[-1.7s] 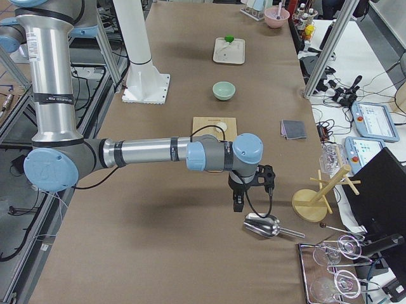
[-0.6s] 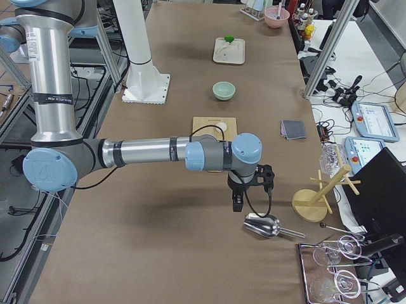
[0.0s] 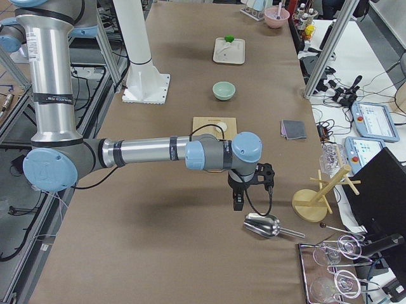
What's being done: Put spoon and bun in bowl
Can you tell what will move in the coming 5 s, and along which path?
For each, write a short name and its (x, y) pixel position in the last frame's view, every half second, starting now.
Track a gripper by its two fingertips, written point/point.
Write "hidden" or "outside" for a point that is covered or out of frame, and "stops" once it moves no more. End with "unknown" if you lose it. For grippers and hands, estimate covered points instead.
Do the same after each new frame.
robot's left gripper: outside outside outside outside (232, 12)/(231, 13) (234, 25)/(235, 27) (229, 32)/(232, 37) (221, 41)/(224, 47) (220, 46)/(222, 51) stops
robot's right gripper: (235, 185)/(236, 207) (236, 184)/(236, 206) (236, 180)/(238, 202) (237, 177)/(239, 198) (237, 176)/(239, 197) (236, 176)/(238, 197) (236, 175)/(238, 196) (240, 169)/(243, 189) (243, 161)/(245, 182) stops

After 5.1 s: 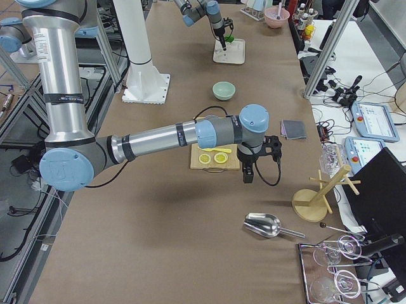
robot's left gripper: (220, 47)/(222, 52) (220, 47)/(221, 53) (219, 48)/(220, 54) (218, 50)/(219, 53) (219, 49)/(219, 50) (229, 51)/(229, 52) (228, 57)/(228, 58) (221, 70)/(221, 71) (215, 76)/(215, 77) (212, 83)/(212, 85) (212, 84)/(212, 86)
robot's right gripper: (243, 160)/(246, 181) (244, 160)/(246, 180) (244, 160)/(246, 180) (244, 160)/(246, 181) (244, 161)/(246, 181) (245, 158)/(247, 179) (241, 134)/(242, 152) (230, 112)/(229, 127) (223, 112)/(223, 126) stops

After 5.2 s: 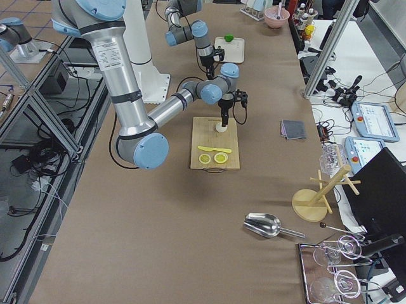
white bun: (221, 127) (221, 125) (221, 122) (222, 117) (229, 102) (231, 94) (228, 92) (227, 91) (227, 92) hidden (227, 92)
robot's left gripper: (212, 84)/(212, 86) (214, 84)/(213, 85) (217, 77)/(216, 84) (220, 72)/(219, 80) (234, 45)/(230, 53) (243, 20)/(239, 28) (245, 12)/(240, 20) (244, 13)/(239, 20) (240, 13)/(236, 21) (235, 1)/(231, 8) outside
robot's right gripper: (222, 114)/(223, 127) (223, 121)/(224, 133) (221, 121)/(221, 130) (222, 115)/(222, 118) (231, 99)/(231, 101) (231, 89)/(231, 90) (226, 84)/(226, 87) (227, 72)/(226, 83) (228, 75)/(228, 85) (236, 114)/(240, 125) (226, 167)/(229, 186)

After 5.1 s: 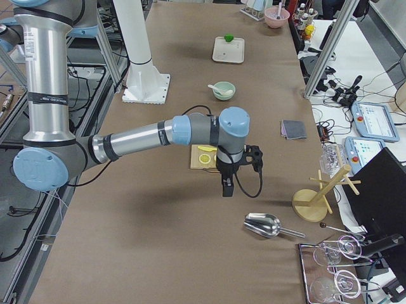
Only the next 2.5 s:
robot's right gripper: (224, 173)/(226, 193) (217, 202)/(219, 225) (221, 199)/(220, 223) (222, 197)/(221, 220) stops

